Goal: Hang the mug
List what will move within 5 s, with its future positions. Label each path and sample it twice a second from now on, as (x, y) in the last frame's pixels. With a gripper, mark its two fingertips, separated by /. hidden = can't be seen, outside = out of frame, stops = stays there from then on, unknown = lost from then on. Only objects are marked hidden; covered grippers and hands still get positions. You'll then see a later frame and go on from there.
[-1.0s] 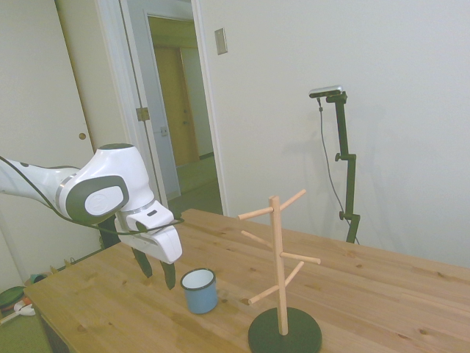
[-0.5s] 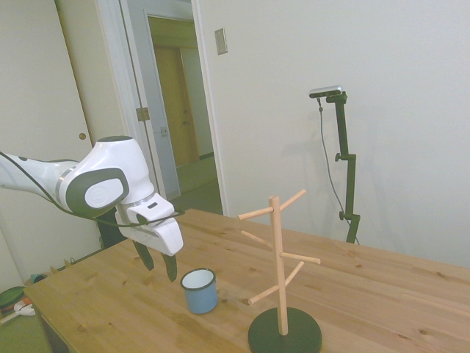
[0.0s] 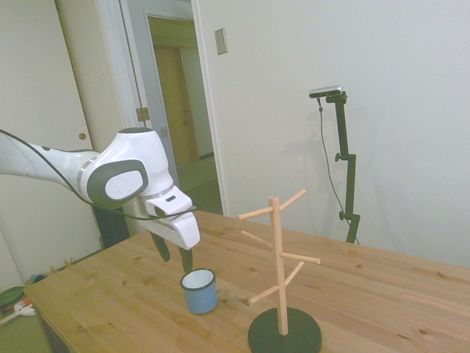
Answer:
blue enamel mug: (199, 291) (199, 291) (199, 291) (199, 291) (199, 291) (196, 292) (194, 282) (194, 259) (203, 249) (209, 242) (220, 245)
gripper: (188, 270)/(168, 258) (198, 276)/(179, 264) (199, 285)/(181, 273) (199, 287)/(181, 275) (191, 287)/(181, 281) (188, 284)/(184, 282) (184, 277)/(184, 277) (184, 255)/(184, 255) (192, 241)/(192, 241) (199, 235)/(199, 235) (207, 235)/(207, 235)

